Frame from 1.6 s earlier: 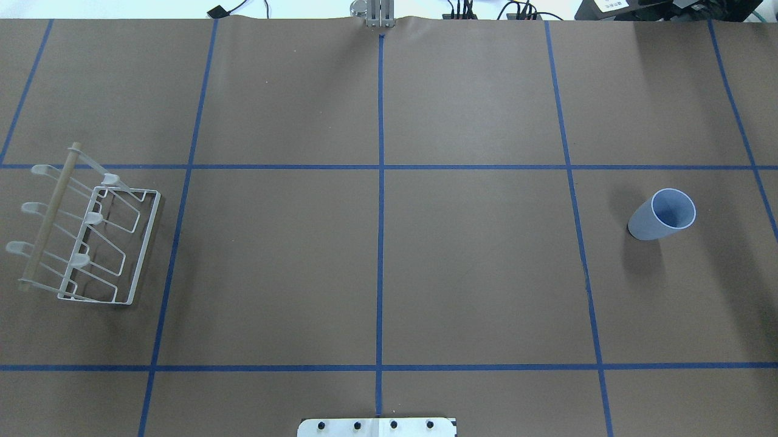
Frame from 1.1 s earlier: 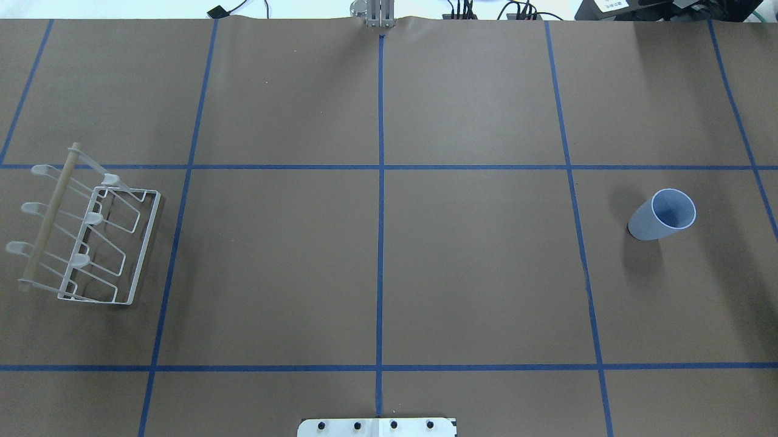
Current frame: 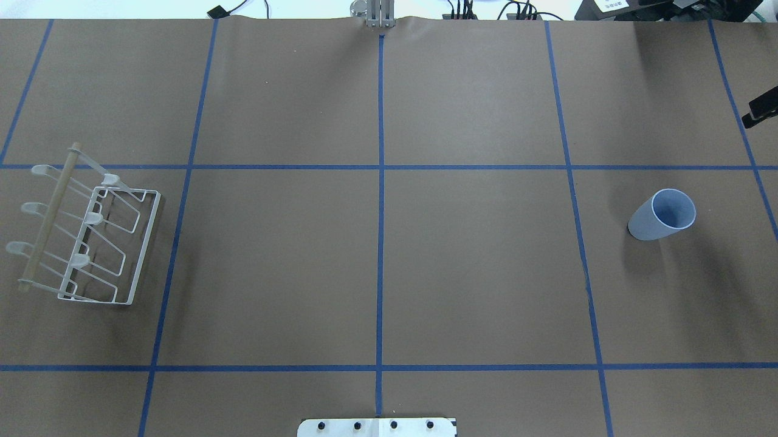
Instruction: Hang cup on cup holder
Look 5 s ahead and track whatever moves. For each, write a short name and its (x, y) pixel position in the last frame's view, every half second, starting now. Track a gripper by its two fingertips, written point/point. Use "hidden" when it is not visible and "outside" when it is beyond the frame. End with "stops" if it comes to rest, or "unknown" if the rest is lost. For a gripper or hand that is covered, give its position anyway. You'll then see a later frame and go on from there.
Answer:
light blue cup: (661, 215) (661, 215) (661, 215) (661, 215) (659, 215) (645, 211) (611, 174) (577, 136) (541, 126) (503, 136) (470, 144)
robot's left gripper: outside outside outside outside outside outside outside outside (12, 65)/(43, 51) (93, 71)/(113, 52) (202, 82)/(205, 36)
robot's right gripper: (744, 125)/outside (697, 154)/(736, 145) (675, 187)/(710, 178) (671, 202)/(706, 193) (664, 209)/(687, 203) (667, 206)/(668, 205) (651, 187)/(653, 187) (607, 140)/(609, 140) (559, 127)/(560, 128) (510, 149)/(511, 150) (496, 159)/(496, 160)

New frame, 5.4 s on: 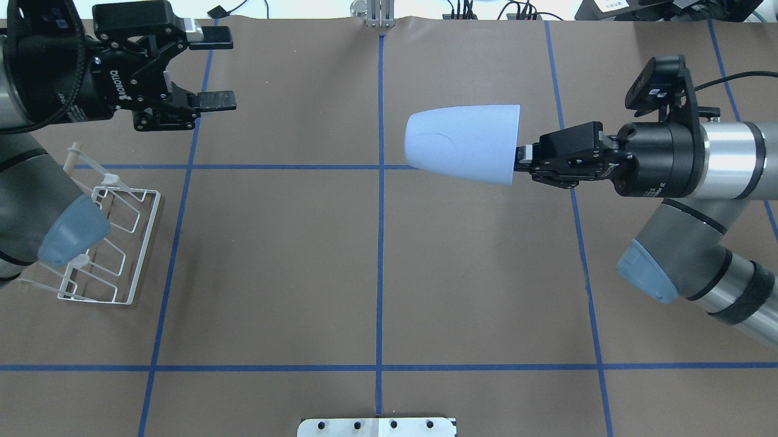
light blue cup: (464, 143) (441, 142) (429, 155) (425, 161) (422, 164) (421, 165) (419, 165) (422, 166) (427, 167) (423, 162) (408, 150)
robot's left gripper: (236, 98)/(233, 42) (286, 125)/(282, 61) (323, 156)/(317, 90) (350, 170)/(346, 101) (364, 183)/(362, 115) (372, 193)/(370, 125) (373, 194)/(371, 127) (374, 194)/(372, 128) (382, 189)/(381, 142) (377, 192)/(375, 144) (364, 177)/(360, 128)
robot's right gripper: (491, 158)/(491, 159) (469, 157)/(468, 158) (455, 170)/(455, 171) (449, 177)/(448, 178) (447, 179)/(447, 180) (446, 179)/(445, 180) (446, 180)/(445, 181) (445, 182)/(444, 183) (452, 174)/(442, 192) (472, 167)/(452, 196) (485, 175)/(467, 201)

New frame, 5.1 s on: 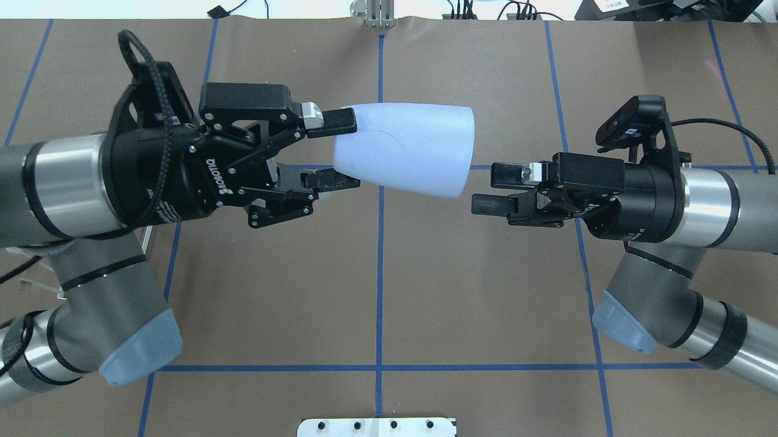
light blue cup: (406, 148) (363, 117) (330, 104) (254, 97) (179, 90) (113, 98) (87, 123) (89, 138) (99, 148) (105, 156) (112, 164)
robot's left gripper: (358, 172)/(354, 124) (319, 138)/(316, 92) (290, 119)/(302, 82) (219, 97)/(247, 73) (135, 80)/(172, 70) (66, 83)/(110, 84) (43, 109)/(88, 112) (50, 123)/(93, 126) (65, 132)/(105, 133) (71, 143)/(111, 146) (77, 146)/(115, 148)
robot's right gripper: (489, 175)/(471, 201) (525, 132)/(513, 162) (588, 41)/(600, 67) (642, 15)/(675, 27) (711, 41)/(760, 36) (751, 115)/outside (768, 142)/outside stops

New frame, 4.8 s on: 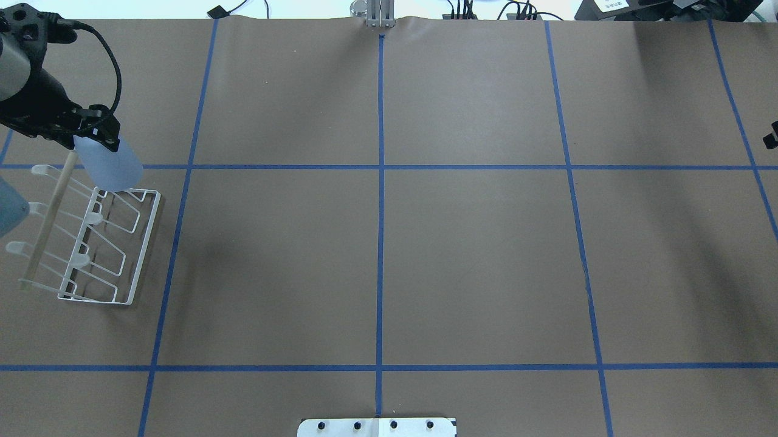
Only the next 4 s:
light blue cup: (108, 159) (119, 173) (129, 187) (134, 193) stops
robot's left gripper: (76, 144)/(115, 147) (75, 151)/(113, 154) (62, 161)/(116, 166) (38, 143)/(94, 151) outside outside outside outside outside
robot's right gripper: (766, 144)/outside (766, 143)/outside (767, 144)/outside (770, 150)/outside outside outside outside stops

